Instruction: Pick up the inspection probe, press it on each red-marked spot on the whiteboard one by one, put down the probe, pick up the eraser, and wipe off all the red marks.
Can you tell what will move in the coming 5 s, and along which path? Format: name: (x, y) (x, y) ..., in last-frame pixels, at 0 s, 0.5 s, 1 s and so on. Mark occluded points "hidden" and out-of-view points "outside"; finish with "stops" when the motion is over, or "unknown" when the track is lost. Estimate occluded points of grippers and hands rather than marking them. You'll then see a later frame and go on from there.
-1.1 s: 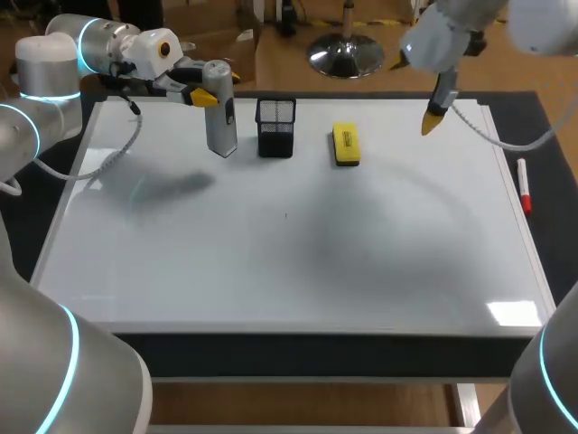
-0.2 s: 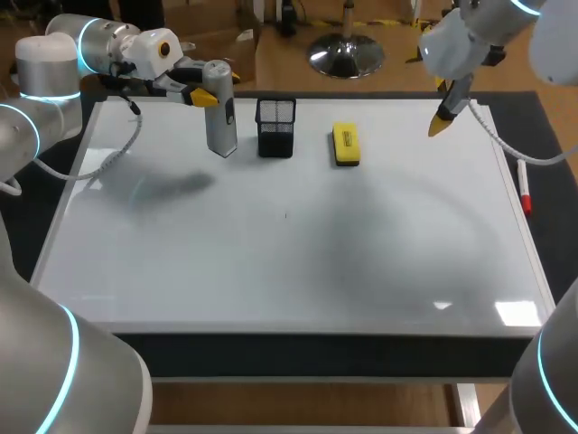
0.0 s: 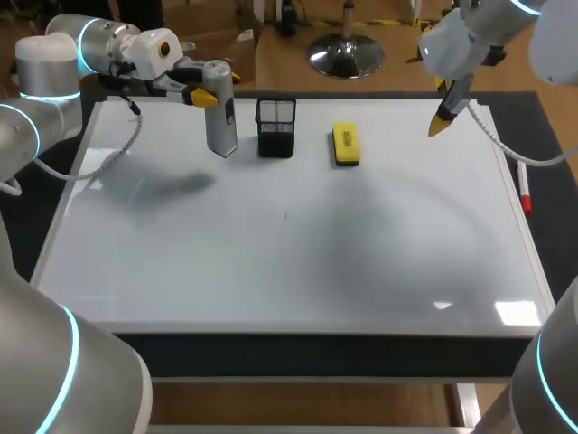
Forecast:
grey inspection probe: (219, 108) (214, 90) (205, 60) (226, 47) (246, 48) (261, 56) (270, 64) (274, 71) stops
robot's left gripper: (224, 87) (219, 70) (208, 37) (230, 22) (255, 26) (267, 33) (276, 40) stops

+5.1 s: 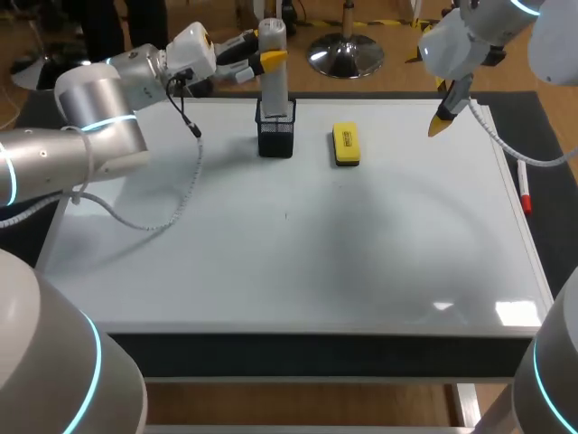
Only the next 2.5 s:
grey inspection probe: (274, 68) (273, 72) (275, 80) (277, 87) (277, 96) (277, 102)
robot's left gripper: (277, 42) (276, 46) (279, 52) (281, 61) (282, 72) (282, 78)

